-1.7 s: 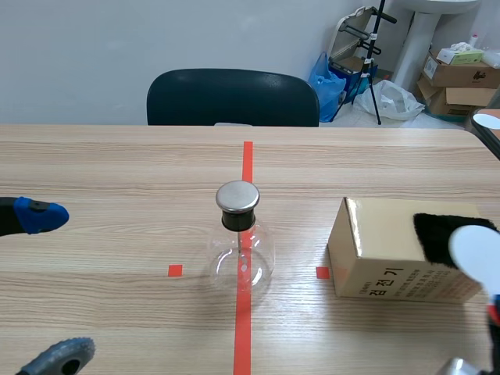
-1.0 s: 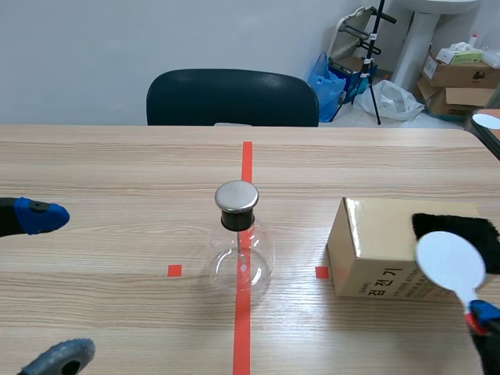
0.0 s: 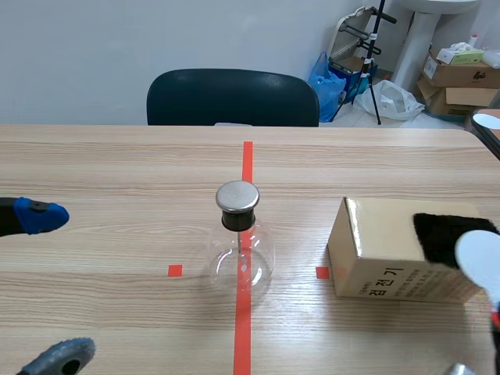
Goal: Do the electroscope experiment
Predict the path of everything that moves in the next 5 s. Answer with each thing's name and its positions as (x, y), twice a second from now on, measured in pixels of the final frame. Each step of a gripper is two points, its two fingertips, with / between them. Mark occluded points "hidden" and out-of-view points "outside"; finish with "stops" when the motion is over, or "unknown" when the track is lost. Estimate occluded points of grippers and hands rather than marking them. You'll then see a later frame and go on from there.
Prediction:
white round paddle with red handle: (491, 268) (475, 266) (466, 264) (467, 265) (452, 199) (390, 160) (351, 161) (348, 172) (344, 183) (339, 174) (337, 167)
robot's left gripper: (68, 225)/(86, 341) (68, 225)/(86, 341) (68, 225)/(86, 341) (68, 225)/(86, 341) (68, 225)/(86, 341) (110, 271)/(114, 283) (156, 260)/(156, 260) (185, 270)/(185, 270) (189, 267)/(189, 267) (189, 266)/(189, 266) (192, 263)/(192, 263)
robot's right gripper: outside (482, 315)/(483, 314) (481, 312)/(482, 312) (482, 313)/(483, 312) (476, 235)/(477, 234) (393, 206)/(394, 205) (362, 198)/(362, 197) (348, 204)/(348, 203) (352, 216)/(352, 215) (345, 206)/(345, 205) (344, 200)/(344, 199)

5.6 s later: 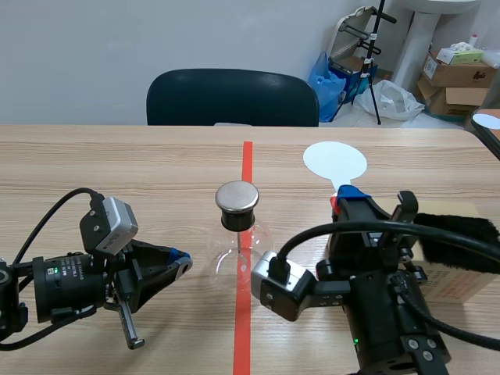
white round paddle with red handle: (337, 168) (337, 168) (337, 168) (338, 168) (339, 168) (339, 168) (343, 168) (322, 170) (274, 177) (249, 185) (244, 187)
robot's right gripper: (343, 201)/(344, 200) (343, 201)/(344, 200) (343, 201)/(344, 200) (344, 201)/(344, 200) (344, 201)/(344, 200) (345, 201)/(346, 200) (351, 201)/(351, 200) (335, 202)/(335, 201) (280, 214)/(280, 213) (263, 221)/(263, 220) (263, 221)/(263, 220)

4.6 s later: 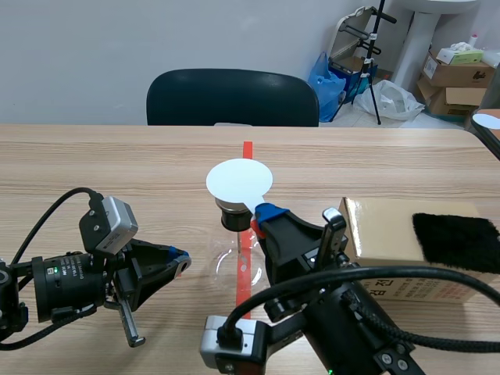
white round paddle with red handle: (244, 187) (244, 187) (245, 195) (288, 181) (315, 173) (314, 173) (313, 173) (264, 188) (242, 195) stops
robot's right gripper: (263, 221)/(263, 220) (263, 221)/(263, 220) (263, 227)/(263, 226) (275, 218)/(276, 217) (346, 203)/(347, 202) (373, 203)/(373, 202) (323, 206)/(323, 205) (273, 223)/(273, 222) (260, 228)/(260, 227) stops

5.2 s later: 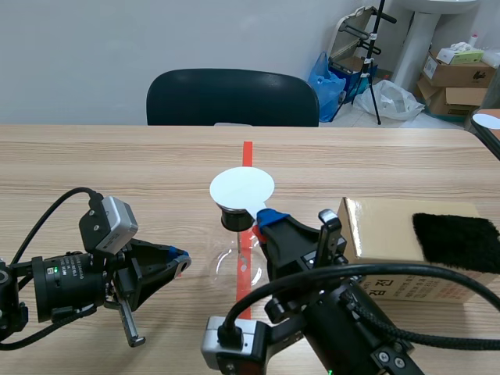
white round paddle with red handle: (246, 194) (295, 180) (326, 177) (357, 174) stops
robot's right gripper: (265, 226)/(265, 225) (307, 212)/(307, 211) (352, 206)/(352, 205) (361, 206)/(362, 205) stops

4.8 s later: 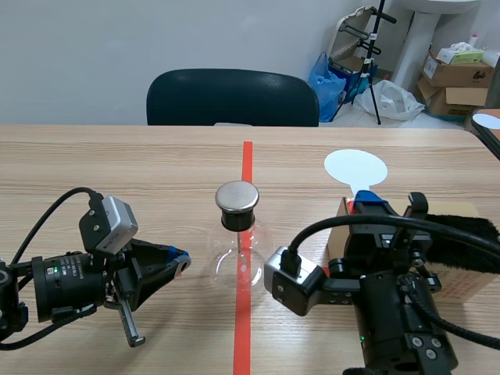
white round paddle with red handle: (356, 175) (355, 175) (324, 178) (266, 188) (244, 195) stops
robot's right gripper: (361, 206)/(361, 205) (361, 206)/(361, 205) (335, 207)/(335, 206) (273, 223)/(273, 222) (263, 227)/(263, 226) stops

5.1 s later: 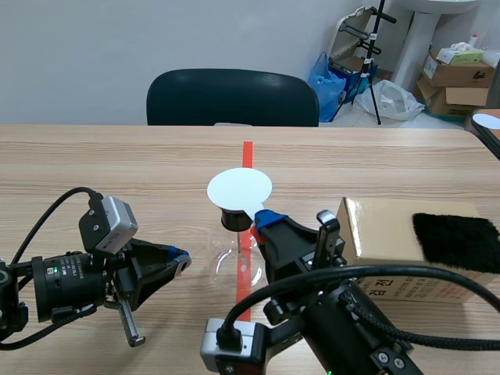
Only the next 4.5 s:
white round paddle with red handle: (244, 195) (244, 195) (285, 182) (342, 176) (326, 178) (291, 181) (251, 192) (240, 196) (250, 193) (263, 187)
robot's right gripper: (263, 227)/(263, 226) (263, 227)/(263, 226) (298, 214)/(299, 213) (352, 206)/(353, 205) (365, 206)/(365, 205) (313, 211)/(313, 210) (267, 225)/(267, 224) (260, 229)/(260, 228) (260, 229)/(260, 228) (280, 220)/(280, 219)

